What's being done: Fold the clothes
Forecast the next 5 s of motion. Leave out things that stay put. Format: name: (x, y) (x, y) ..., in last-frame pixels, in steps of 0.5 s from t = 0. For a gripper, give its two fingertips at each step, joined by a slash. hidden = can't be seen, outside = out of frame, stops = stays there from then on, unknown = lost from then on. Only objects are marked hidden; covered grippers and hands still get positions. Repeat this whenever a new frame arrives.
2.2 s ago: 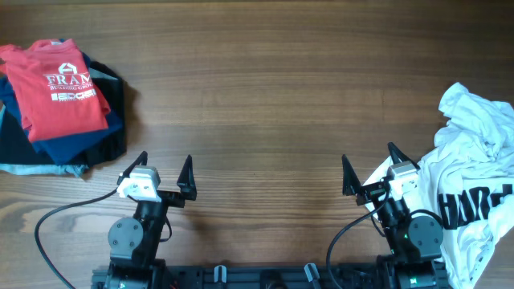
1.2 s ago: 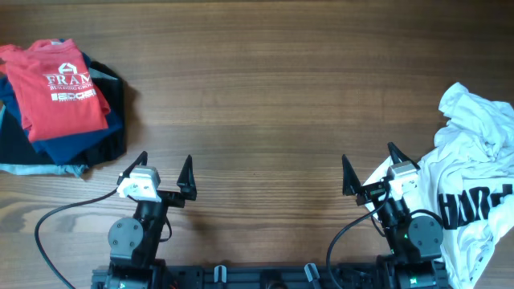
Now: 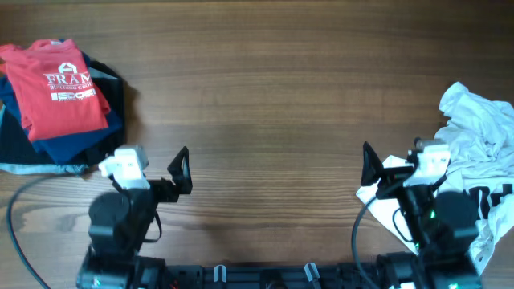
white Puma t-shirt: (458, 186) (458, 186) (458, 186) (458, 186) (398, 161) (359, 144) (357, 143) (357, 143) (321, 122) (289, 107) (279, 106)
robot's left gripper: (141, 151)/(184, 148) (151, 146)/(192, 141) (153, 146)/(194, 141) (153, 146)/(194, 141) (153, 132)/(194, 128) (156, 122)/(196, 118) (186, 117)/(223, 117) (237, 118)/(267, 123) (225, 93)/(225, 93) (152, 105)/(184, 89) (212, 155)/(235, 146)
robot's right gripper: (367, 143)/(413, 139) (356, 151)/(397, 160) (374, 173)/(406, 197) (389, 184)/(390, 184) (314, 120)/(314, 120) (302, 102)/(332, 112) (353, 143)/(392, 157) (354, 147)/(393, 162) stops

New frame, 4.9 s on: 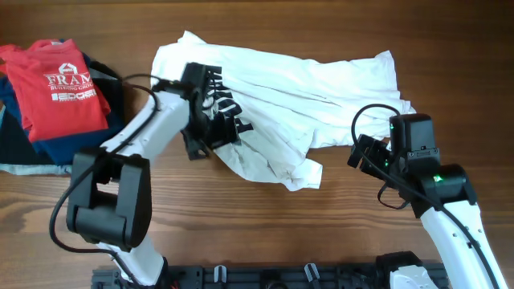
white Puma t-shirt: (280, 105) (274, 109) (269, 114) (268, 115) (268, 115) (268, 114) (264, 116) (256, 118) (251, 119) (250, 124) (252, 128)
robot's left gripper: (207, 152)/(236, 142) (205, 167)/(205, 167) (142, 180)/(173, 156) (187, 184)/(214, 167) (196, 176)/(203, 172) (194, 175)/(207, 167) (199, 171)/(199, 171) (146, 180)/(146, 180) stops
robot's right gripper: (354, 148)/(392, 164) (354, 151)/(392, 167) (354, 151)/(392, 167) (354, 152)/(393, 168) (354, 152)/(393, 168) (354, 152)/(393, 168) (354, 153)/(393, 169) (348, 141)/(376, 152) (360, 124)/(380, 134) (388, 125)/(391, 127) (380, 106)/(405, 114)

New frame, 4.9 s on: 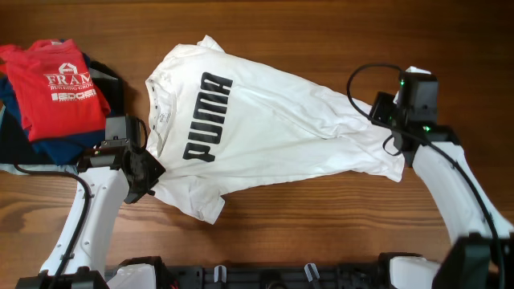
white Puma t-shirt: (252, 128) (252, 128) (250, 123) (243, 104) (244, 108) (244, 108) (251, 120) (277, 152) (281, 151) (286, 150) (287, 150)
robot's right gripper: (379, 102)/(404, 109) (375, 118)/(401, 128) (381, 115)/(381, 116) (407, 33)/(408, 33) (386, 57)/(404, 63) (366, 80)/(374, 83) (412, 77)/(412, 77) (439, 105)/(439, 105) (389, 118)/(398, 122) (395, 158)/(404, 165) (379, 204)/(385, 214)

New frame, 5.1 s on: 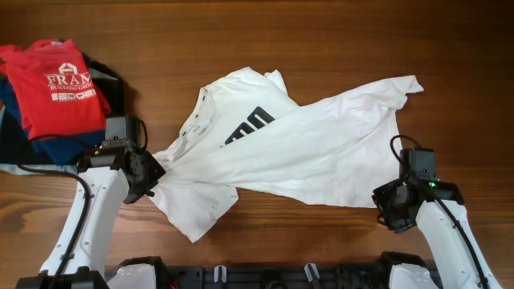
white Puma t-shirt: (287, 150) (287, 150) (287, 149) (287, 143) (285, 136) (283, 136) (287, 109) (291, 82) (294, 73) (294, 97) (289, 93)
robot's left gripper: (143, 181)/(143, 181) (144, 181)/(144, 181) (145, 181)/(145, 181) (149, 179)/(149, 179) (137, 123)/(137, 123) (88, 103)/(88, 103) outside outside (180, 133)/(180, 133) (165, 171)/(165, 171) (153, 156)/(153, 156)
robot's right gripper: (379, 202)/(386, 215) (393, 199)/(400, 220) (403, 183)/(408, 194) (400, 180)/(400, 180) (451, 131)/(452, 132) outside (458, 28)/(459, 28) outside (437, 116)/(437, 116) (441, 169)/(441, 169) (450, 158)/(450, 158)

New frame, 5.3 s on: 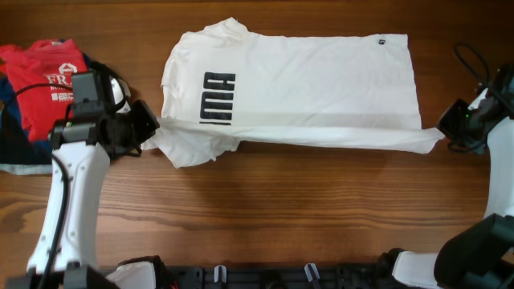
robot's left gripper: (150, 124)/(150, 124) (153, 109)/(153, 109) (160, 101)/(160, 101) (160, 97)/(160, 97) (170, 136)/(179, 130) (216, 129)/(233, 127) (224, 130)/(233, 131) (228, 127)/(228, 127) (215, 85)/(215, 85) stops
robot's right gripper: (447, 129)/(448, 129) (432, 115)/(432, 115) (434, 105)/(434, 105) (422, 108)/(423, 108) (423, 109)/(425, 110) (423, 109)/(425, 110) (423, 110)/(425, 111) (423, 110)/(425, 111) (424, 107)/(426, 108) (426, 101)/(428, 102) (414, 97)/(415, 98)

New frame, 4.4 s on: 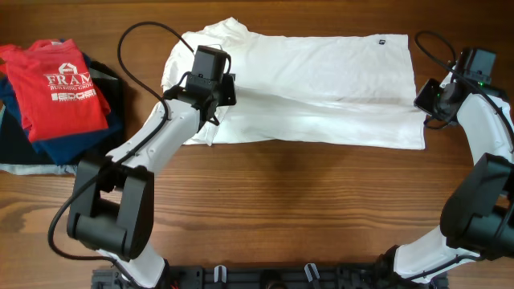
robot's left gripper: (216, 83)/(216, 83) (216, 85)/(216, 85) (205, 89)/(223, 88) (187, 117)/(207, 115) stops
robot's right gripper: (426, 103)/(428, 104) (417, 98)/(417, 99) (409, 96)/(426, 104) (409, 119)/(428, 131) (406, 123)/(418, 130) (412, 114)/(412, 114) (401, 95)/(413, 105) (404, 110)/(410, 115) (406, 112)/(409, 114) (409, 104)/(412, 106) (415, 113)/(423, 119)

